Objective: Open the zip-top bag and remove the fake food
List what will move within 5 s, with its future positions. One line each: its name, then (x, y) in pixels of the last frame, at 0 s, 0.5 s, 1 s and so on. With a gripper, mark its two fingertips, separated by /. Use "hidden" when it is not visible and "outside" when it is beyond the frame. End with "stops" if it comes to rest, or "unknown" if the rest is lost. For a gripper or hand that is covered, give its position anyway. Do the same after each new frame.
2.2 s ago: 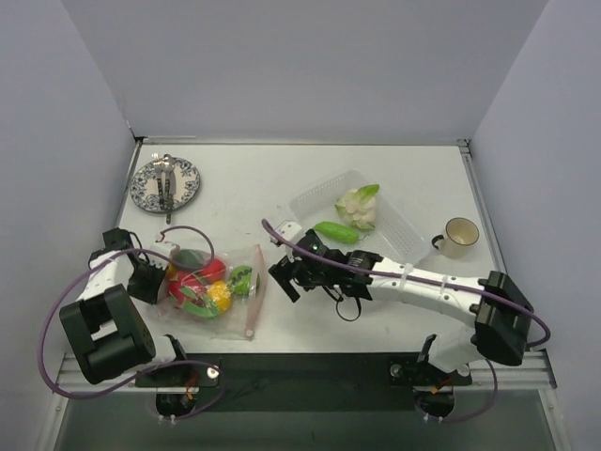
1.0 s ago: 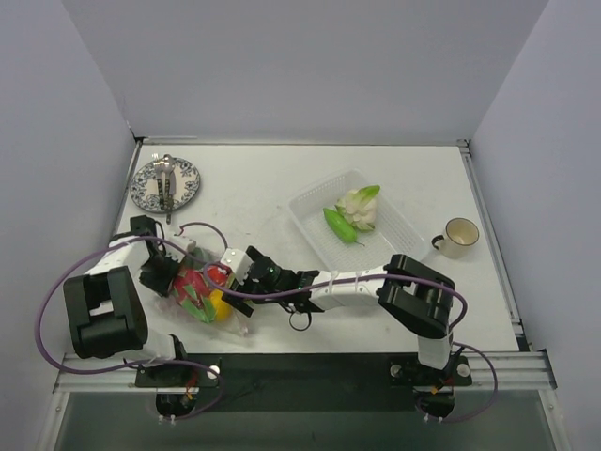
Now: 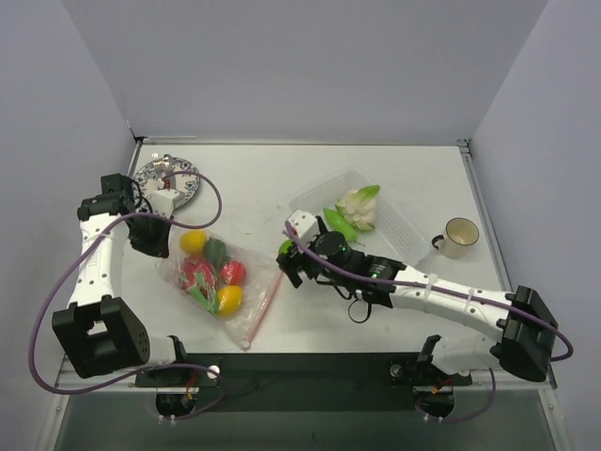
clear zip-top bag: (220, 286) (236, 273) (226, 284) (219, 291) (222, 291) (222, 291) (222, 291) (222, 291) (227, 284) (228, 286) (223, 291)
long green toy pepper: (340, 225) (340, 225) hidden (335, 225) (335, 225) (335, 225) (335, 225) (335, 224) (330, 223) stops
small striped toy watermelon: (291, 251) (335, 216) hidden (388, 246) (386, 247) (385, 248) (385, 248) (385, 248) hidden (393, 249) (393, 249)
orange-yellow toy citrus: (228, 300) (251, 306) (252, 307) (250, 308) (247, 308) (239, 303) (234, 299) (264, 291) (328, 253) hidden (360, 245)
small red toy apple: (233, 273) (260, 274) (261, 276) (252, 278) (252, 277) (251, 277) (246, 278) (243, 277) (246, 281) stops
toy dragon fruit: (198, 281) (228, 282) (227, 292) (220, 295) (219, 296) (216, 297) (211, 295) (213, 294) stops
dark green toy avocado: (215, 252) (240, 246) (223, 251) (214, 256) (215, 255) (215, 255) (212, 256) (212, 255) (226, 256) (230, 258) (225, 260)
yellow toy pear: (193, 242) (217, 231) (196, 252) (187, 263) (191, 263) (193, 264) (193, 264) (190, 259) (202, 254) (203, 256) (197, 260)
robot's left gripper: (168, 255)/(168, 255) (190, 232)/(191, 232) (159, 274)/(160, 274) (162, 278)/(163, 279) (166, 279)/(167, 280) (172, 283)/(172, 283) (174, 288)/(174, 288) (163, 279)/(164, 279) (173, 247)/(173, 248) (180, 245)/(181, 245) (181, 277)/(181, 277)
robot's right gripper: (283, 264)/(303, 242) (343, 217)/(372, 211) (329, 228)/(364, 217) (284, 307)/(305, 279) (255, 330)/(267, 298) (241, 328)/(253, 297) (239, 323)/(247, 302) (267, 300)/(278, 280) (351, 225)/(375, 222) (316, 255)/(348, 240) (280, 304)/(300, 281)

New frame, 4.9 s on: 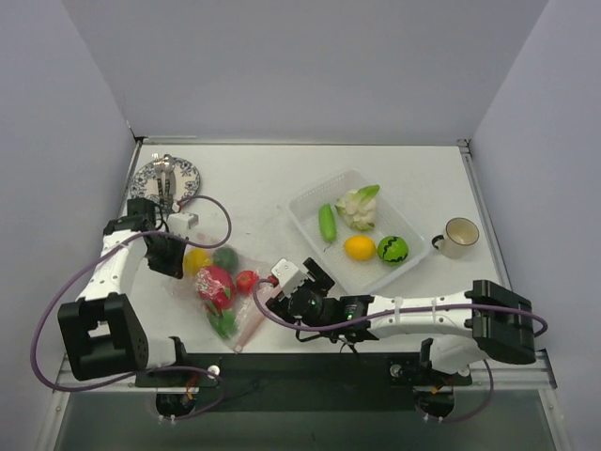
clear zip-top bag: (223, 291) (223, 290) (214, 286) (211, 281) (219, 284) (227, 282) (237, 270) (246, 255) (231, 255) (226, 257) (219, 257)
white plastic basket: (359, 232) (359, 232) (359, 232) (359, 232) (359, 232) (359, 232) (359, 232) (359, 232) (359, 232) (337, 244) (332, 243)
toy cauliflower: (358, 208) (358, 208) (358, 208) (358, 208) (358, 208) (358, 208) (358, 208) (358, 208) (358, 208) (349, 222) (347, 223)
long green toy pepper: (327, 223) (327, 223) (327, 223) (327, 223) (327, 223) (327, 223) (327, 223) (327, 223) (327, 223) (314, 229) (312, 228)
small striped toy watermelon: (393, 249) (393, 249) (393, 249) (393, 249) (393, 249) hidden (390, 251) (390, 251) (390, 251) (366, 272) hidden
orange-yellow toy citrus: (360, 247) (360, 239) (360, 239) (360, 239) (360, 239) (360, 242) (363, 239) (363, 240) (362, 241) (342, 256) (337, 254)
small red toy apple: (247, 282) (244, 282) (241, 278) (242, 286) (278, 279) (350, 228) hidden hidden hidden (314, 261) hidden
toy dragon fruit: (216, 297) (216, 296) (217, 293) (212, 291) (212, 292) (214, 292) (223, 287) (233, 277) (223, 268) (221, 263) (219, 264)
dark green toy avocado: (225, 260) (225, 260) (224, 257) (220, 255) (226, 258) (229, 260) (250, 259) (269, 254) (240, 230) (221, 226) (215, 228)
yellow toy pear: (196, 261) (199, 257) (199, 254) (201, 251) (205, 251) (207, 250) (231, 241) (248, 247) (214, 236) (203, 244) (197, 246)
robot's left gripper: (181, 275)/(182, 276) (179, 279)/(179, 279) (178, 274)/(178, 275) (181, 272)/(181, 273) (179, 272)/(180, 272) (184, 275)/(184, 275) (202, 224)/(202, 224) (219, 219)/(219, 219) (178, 257)/(179, 257) (183, 285)/(184, 285) (176, 289)/(176, 289)
robot's right gripper: (285, 298)/(308, 274) (261, 308)/(279, 286) (239, 296)/(260, 271) (229, 292)/(249, 270) (256, 283)/(270, 268) (341, 223)/(375, 219) (316, 252)/(349, 240) (309, 267)/(340, 253) (300, 278)/(329, 263) (267, 290)/(293, 270) (283, 268)/(308, 253)

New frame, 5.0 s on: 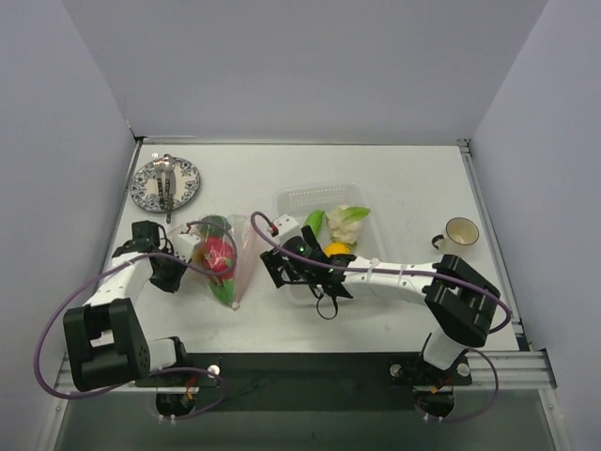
clear zip-top bag: (220, 257) (212, 257) (204, 257) (204, 257) (203, 257) (206, 255) (207, 254) (209, 254) (214, 255) (219, 260) (238, 263)
white plastic basket: (332, 243) (339, 241) (347, 239) stops
toy cauliflower: (347, 224) (352, 219) (357, 215) stops
long green toy pepper: (312, 228) (317, 227) (323, 227) stops
orange-yellow toy citrus: (336, 255) (348, 251) (359, 248) stops
toy dragon fruit: (219, 264) (218, 265) (217, 267) (218, 267) (219, 265) (223, 263) (223, 266) (223, 269) (225, 270) (231, 273) (242, 273)
dark green toy avocado: (215, 227) (214, 230) (213, 232) (214, 233) (217, 232) hidden hidden hidden (225, 237) (230, 237) (244, 239)
yellow toy pear: (197, 246) (193, 244) (189, 243) (191, 244) hidden (198, 237) (198, 235) (197, 234) (198, 236) (201, 240) (216, 244)
robot's left gripper: (177, 288)/(177, 288) (166, 295)/(167, 295) (131, 226)/(160, 242) (186, 263)/(203, 274) (184, 261)/(200, 271) (197, 269)/(209, 279) (202, 280)/(211, 288) (201, 285)/(209, 292) (203, 289)/(210, 295) stops
robot's right gripper: (275, 270)/(301, 253) (287, 265)/(314, 247) (254, 266)/(277, 249) (247, 262)/(270, 248) (236, 273)/(258, 256) (218, 279)/(240, 259) (212, 279)/(234, 259) (216, 280)/(231, 268) (223, 290)/(234, 281) (232, 290)/(236, 286) (261, 290)/(266, 285)

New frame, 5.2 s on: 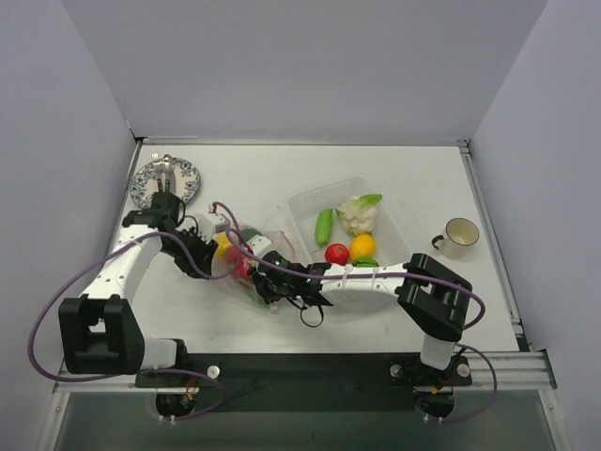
clear zip-top bag: (244, 263) (243, 265) (243, 263) (243, 248) (240, 242) (236, 250) (234, 261) stops
white plastic basket: (348, 239) (348, 239) (348, 239) (348, 239) (349, 239) (358, 237) (384, 228) (345, 229) (349, 221) (355, 222) (358, 221)
toy cauliflower: (358, 214) (358, 214) (358, 214) (358, 214) (358, 214) (364, 212) (385, 204) (358, 207) (369, 203) (378, 204) (382, 205)
long green toy pepper: (324, 226) (324, 226) (324, 226) (324, 226) (324, 226) (330, 224) (362, 215) hidden (331, 209) hidden (345, 206)
small striped toy watermelon: (364, 271) (364, 271) (364, 271) (364, 271) (365, 270) (367, 269) hidden (352, 264) (363, 256) (373, 256) (375, 256)
orange-yellow toy citrus: (362, 247) (362, 247) (362, 247) (362, 247) (363, 247) (369, 244) (391, 235) (352, 241) (361, 234) (367, 235) (368, 236)
small red toy apple: (337, 254) (337, 254) (337, 254) (337, 254) (337, 254) (343, 251) (368, 240) (328, 244) (332, 233) (334, 233) (337, 232)
toy dragon fruit: (246, 272) (241, 273) (243, 271) (255, 249) (272, 233) (287, 232) (309, 229) (280, 224) (282, 196) (283, 193) (285, 177)
dark green toy avocado: (249, 240) (247, 243) (248, 242) (244, 228) (240, 227) (245, 242) (238, 244) (234, 240) stops
robot's left gripper: (205, 271)/(211, 278) (193, 276)/(200, 281) (194, 270)/(200, 275) (194, 269)/(199, 273) (193, 270)/(197, 274) (183, 272)/(187, 275) (176, 276)/(180, 279) stops
robot's right gripper: (260, 291)/(265, 287) (257, 296)/(262, 292) (259, 293)/(264, 289) (266, 267)/(271, 263) (274, 248)/(280, 246) (293, 242)/(300, 240) (319, 228)/(325, 228) (295, 218)/(300, 218) (290, 204)/(291, 207) (276, 193)/(277, 196) (266, 181)/(267, 183)

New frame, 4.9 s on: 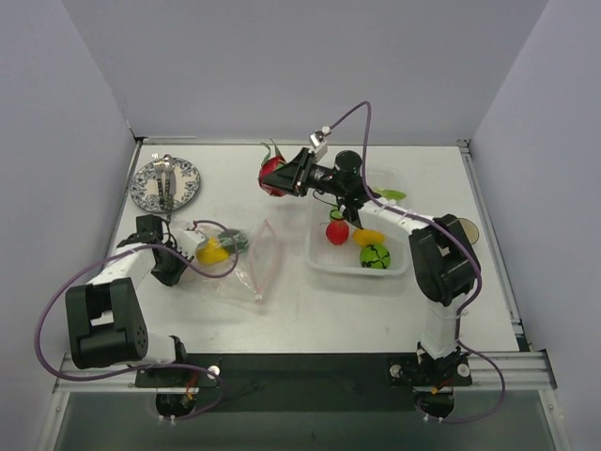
clear zip-top bag: (233, 260) (232, 261) (231, 265) (221, 263) (220, 265) (212, 267) (203, 270) (207, 269) (208, 276) stops
small red toy apple: (337, 232) (338, 231) (342, 236) (346, 256) hidden hidden (346, 256) stops
toy dragon fruit: (274, 175) (309, 184) (340, 205) (338, 221) stops
dark green toy avocado: (234, 241) (234, 241) (228, 242) (227, 242) (227, 242) (227, 242) hidden hidden hidden (232, 256) (232, 256)
robot's left gripper: (173, 280)/(177, 283) (174, 280)/(177, 284) (173, 289)/(182, 296) (171, 251)/(183, 261) (185, 262)/(196, 269) (186, 259)/(197, 266) (191, 261)/(200, 268) (198, 266)/(203, 271) (207, 278)/(209, 280) (163, 240)/(183, 252) (164, 251)/(187, 261)
robot's right gripper: (264, 178)/(264, 179) (302, 181)/(304, 182) (316, 205)/(336, 208) (293, 217)/(326, 205) (280, 239)/(281, 239) (257, 263)/(266, 254) (231, 285)/(249, 263) (238, 272)/(259, 250) (235, 289)/(253, 264) (232, 292)/(252, 266) (236, 298)/(256, 273)

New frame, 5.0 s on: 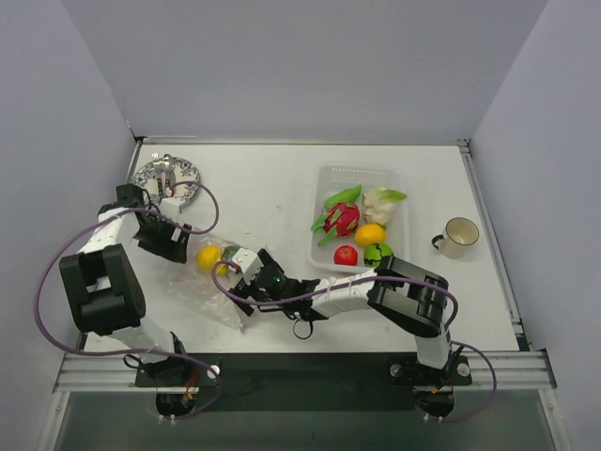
clear zip-top bag: (210, 280) (213, 257) (219, 251) (219, 268) (211, 272) (216, 271) (217, 269) (223, 262) (236, 249) (239, 261) (228, 291)
small red toy apple: (346, 256) (346, 256) (346, 256) (346, 256) (346, 256) (346, 256) (346, 256) (346, 256) (345, 256) (343, 256) (333, 256)
dark green toy avocado: (232, 256) (233, 252) (238, 257) (242, 268) (239, 262) hidden hidden hidden hidden hidden (353, 243)
yellow toy pear: (210, 259) (212, 242) (218, 240) (221, 253) (217, 258) (226, 254) (230, 252) (236, 246) (259, 265) (278, 301) (279, 347)
robot's left gripper: (163, 251)/(186, 261) (188, 248)/(188, 248) (208, 223)/(208, 223) (204, 235)/(204, 235) (192, 267)/(192, 267) (205, 266)/(205, 266) (206, 268)/(206, 268) (203, 263)/(203, 263) (226, 208)/(226, 208) (219, 235)/(219, 235) (202, 267)/(202, 267)
robot's right gripper: (235, 297)/(255, 272) (237, 300)/(256, 275) (242, 299)/(262, 275) (246, 292)/(267, 268) (240, 283)/(261, 259) (240, 279)/(260, 256) (238, 274)/(258, 252) (254, 281)/(267, 265) (316, 217)/(338, 212) (324, 230)/(357, 222) (278, 329)/(291, 296)

